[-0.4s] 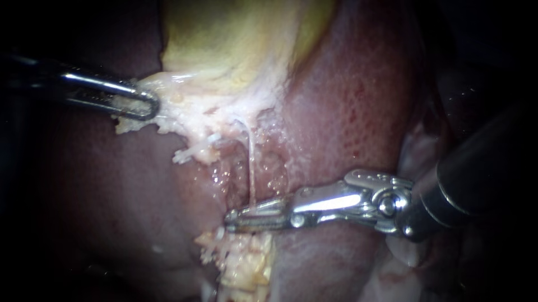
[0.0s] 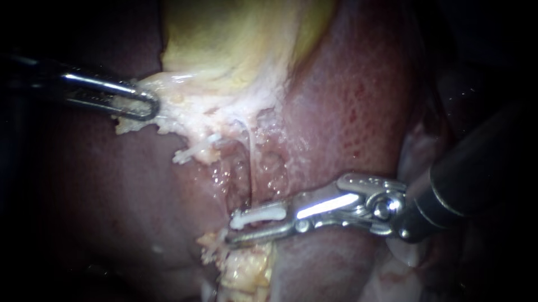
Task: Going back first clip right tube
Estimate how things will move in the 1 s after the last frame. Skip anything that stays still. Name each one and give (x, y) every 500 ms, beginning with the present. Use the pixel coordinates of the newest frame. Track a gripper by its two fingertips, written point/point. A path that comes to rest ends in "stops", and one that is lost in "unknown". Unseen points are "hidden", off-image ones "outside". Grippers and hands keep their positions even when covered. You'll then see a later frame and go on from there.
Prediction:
white surgical clip: (257, 217) (252, 195) (256, 200)
right gripper: (233, 213)/(227, 241) (250, 174)/(241, 211) (282, 168)/(280, 213)

